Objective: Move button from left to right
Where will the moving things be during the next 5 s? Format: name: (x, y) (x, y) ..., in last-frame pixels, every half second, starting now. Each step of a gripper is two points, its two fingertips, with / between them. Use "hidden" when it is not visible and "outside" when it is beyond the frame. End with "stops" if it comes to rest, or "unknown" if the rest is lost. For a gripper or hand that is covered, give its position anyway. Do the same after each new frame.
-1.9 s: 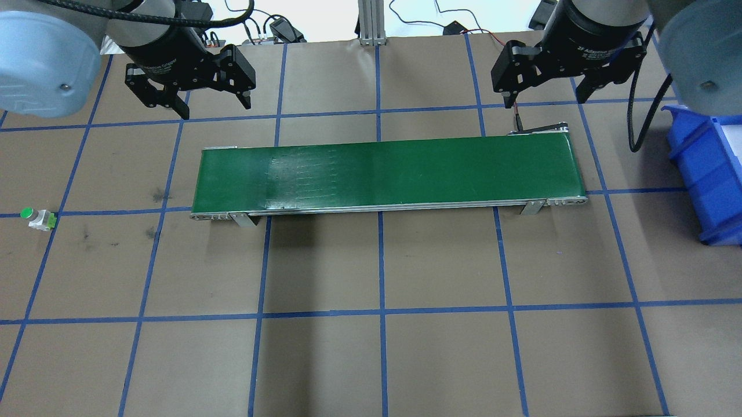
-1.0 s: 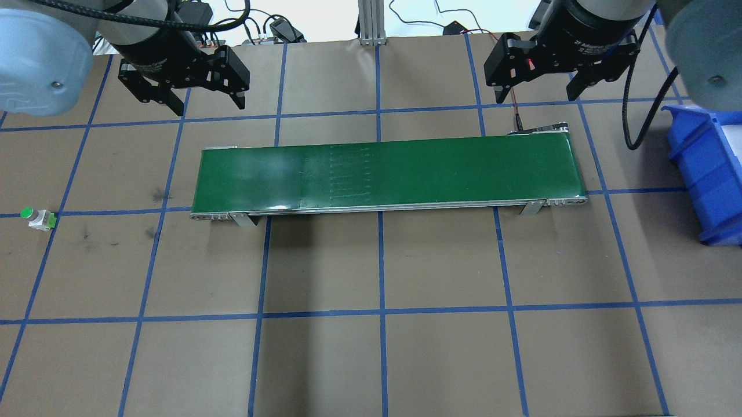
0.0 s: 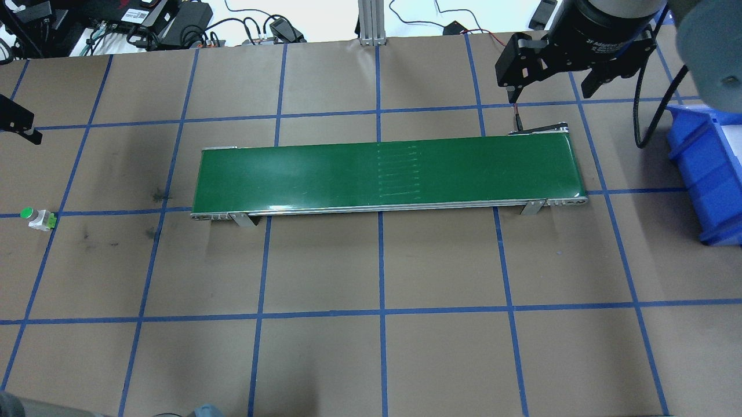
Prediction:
green push button: (39, 219) (39, 219) (39, 219) (39, 219) (38, 218) (29, 214) (31, 198) (78, 164) (138, 143) (202, 151) (224, 165)
robot's left gripper: outside/(37, 137) (0, 180)/(40, 177) (17, 202)/(54, 201) (33, 216)/(60, 215) (44, 222)/(48, 222) (32, 218)/(32, 218) (24, 206)/(24, 206) (85, 165)/(85, 165) (156, 144)/(156, 144) (212, 158)/(212, 158) (228, 170)/(228, 170)

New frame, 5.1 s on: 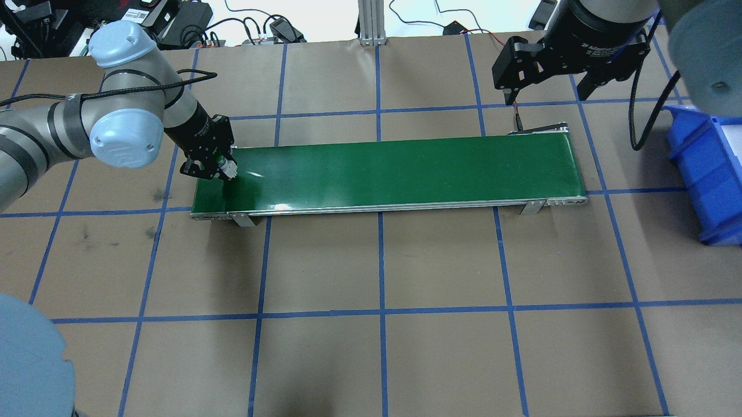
green push button: (226, 167) (228, 170) (235, 171) (253, 171) (274, 170) (294, 169) (313, 168) (333, 167) (354, 167) (374, 166) (395, 165)
robot's left gripper: (228, 171)/(228, 171) (216, 190)/(237, 157) (216, 190)/(237, 155) (207, 177)/(230, 143) (173, 146)/(205, 111) (151, 125)/(197, 98) (140, 108)/(194, 93) (129, 96)/(187, 90) (109, 95)/(172, 89) (109, 103)/(172, 98) (154, 131)/(211, 128)
robot's right gripper: (509, 99)/(578, 95) (508, 99)/(578, 96) (508, 100)/(577, 97) (507, 100)/(577, 97) (502, 99)/(570, 97) (487, 96)/(551, 102) (477, 100)/(535, 109) (462, 108)/(514, 116) (460, 111)/(506, 128) (458, 124)/(503, 143) (452, 121)/(496, 142)

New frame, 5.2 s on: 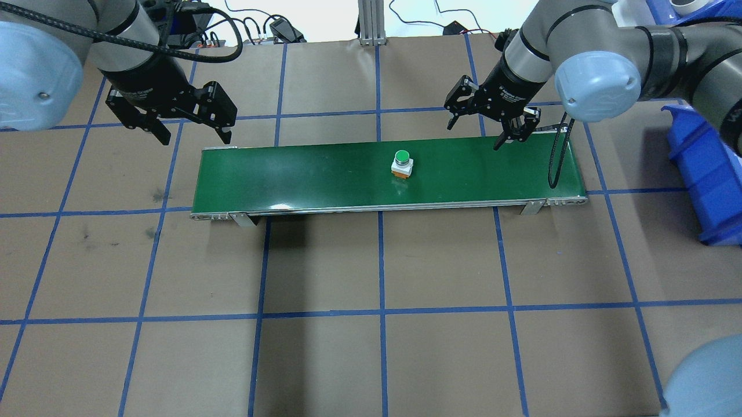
green push button: (402, 164) (416, 163) (438, 163) (461, 162) (480, 160) (506, 152) (537, 137) (618, 117) hidden hidden hidden
robot's right gripper: (451, 126)/(495, 146) (448, 126)/(490, 146) (445, 127)/(486, 148) (446, 136)/(486, 155) (466, 158)/(491, 166) (495, 174)/(495, 174) (526, 153)/(526, 153) (609, 121)/(609, 121) (740, 124)/(740, 124) outside outside

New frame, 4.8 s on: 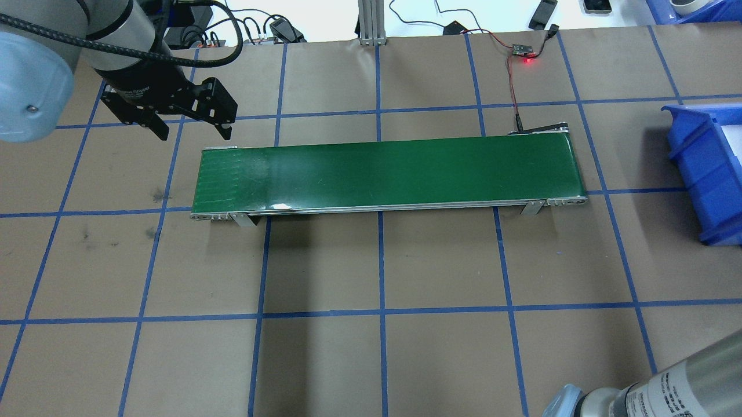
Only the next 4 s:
robot's right gripper: outside outside outside (740, 182)/outside outside outside outside (615, 96)/(685, 97) (542, 100)/(611, 104)

